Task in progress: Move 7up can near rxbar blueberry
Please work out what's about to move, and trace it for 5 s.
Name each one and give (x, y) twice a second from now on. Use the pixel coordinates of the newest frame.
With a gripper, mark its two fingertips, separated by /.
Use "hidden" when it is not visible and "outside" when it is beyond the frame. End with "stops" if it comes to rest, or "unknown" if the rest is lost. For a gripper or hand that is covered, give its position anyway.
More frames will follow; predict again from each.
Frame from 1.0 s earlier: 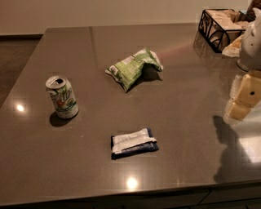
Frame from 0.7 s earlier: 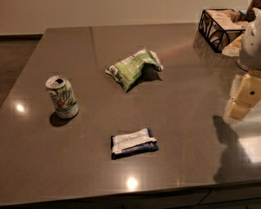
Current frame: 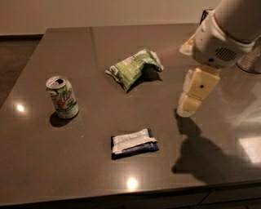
7up can: (62, 97) (62, 97) (62, 97) (62, 97) (62, 97) (62, 97) (63, 96) (70, 93) (82, 93) (95, 98) (107, 103)
robot gripper: (183, 114)/(181, 50) (139, 114)/(142, 55) (99, 117)/(107, 61) (72, 116)/(83, 64) (57, 113)/(69, 67) (47, 109)/(59, 70) (46, 101)/(53, 78) (53, 97)/(58, 75) (65, 97)/(68, 75) (80, 102)/(83, 79) (94, 108)/(96, 84)

